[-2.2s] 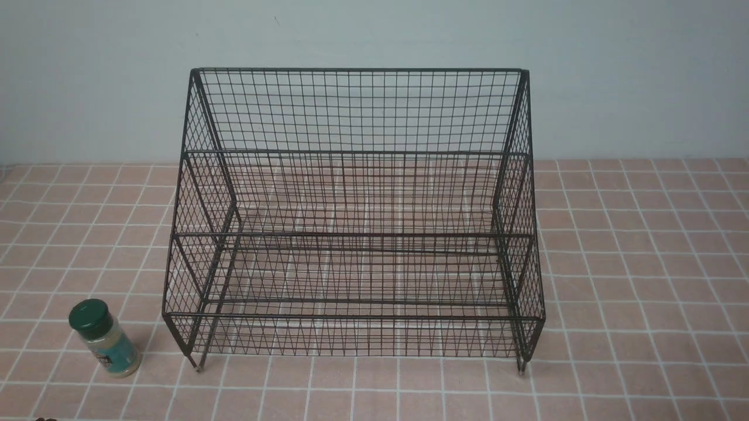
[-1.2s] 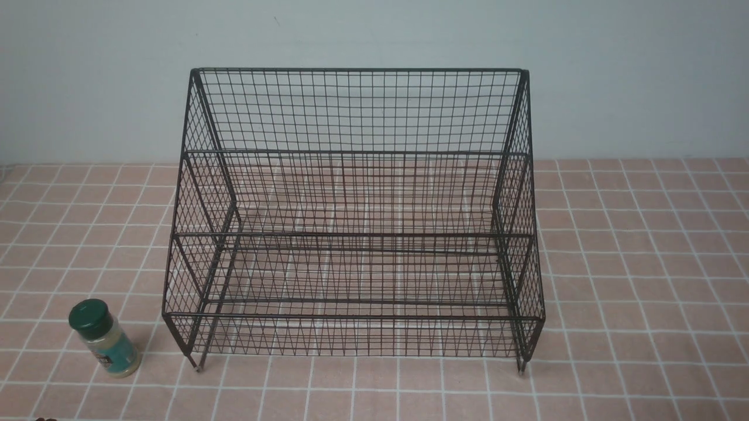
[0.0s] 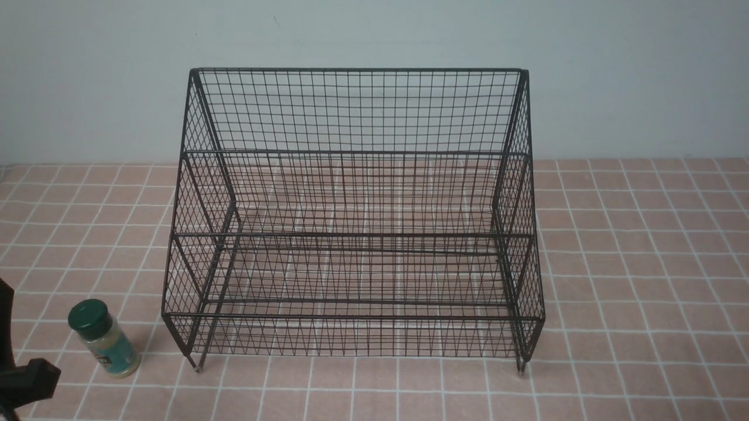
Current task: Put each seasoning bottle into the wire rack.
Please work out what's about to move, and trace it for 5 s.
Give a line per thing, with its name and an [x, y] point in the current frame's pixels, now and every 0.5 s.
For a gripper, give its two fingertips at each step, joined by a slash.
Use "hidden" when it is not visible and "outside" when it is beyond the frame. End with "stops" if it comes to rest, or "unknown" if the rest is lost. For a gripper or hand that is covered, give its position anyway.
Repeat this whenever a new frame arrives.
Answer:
seasoning bottle with green cap: [105, 338] [105, 338] [105, 338] [105, 338] [104, 338] [88, 321] [62, 275] [71, 238] [107, 222] [208, 233] [275, 244]
robot's left gripper: outside [9, 276]/[73, 265] [59, 321]/[116, 311] [68, 322]/[124, 312] [85, 327]/[122, 320] [63, 314]/[99, 307] [59, 276]/[98, 274] [35, 203]/[78, 204] [122, 213]/[164, 230] [201, 210]/[238, 223] [282, 224]/[312, 236]

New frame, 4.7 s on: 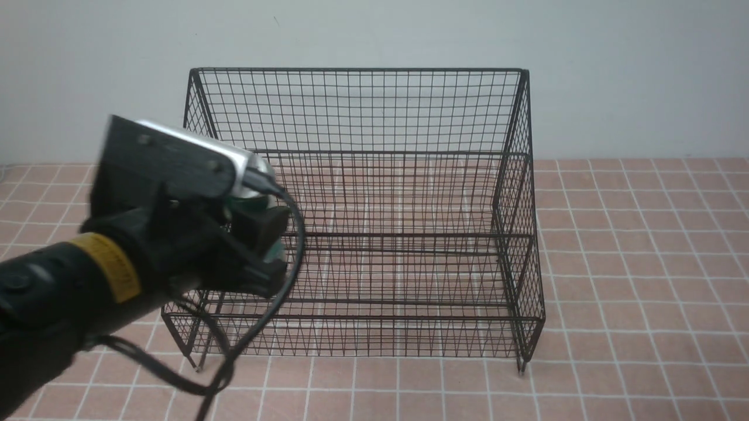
seasoning bottle with green cap: [260, 232] [286, 252] [301, 268] [303, 278] [302, 292] [311, 290] stops
robot's left gripper: [250, 205]/[284, 218] [287, 239]/[316, 252] [292, 260]/[320, 272] [292, 273]/[321, 287] [288, 272]/[326, 289] [268, 243]/[305, 258] [8, 257]/[8, 257] outside outside [20, 391]/[20, 391] outside

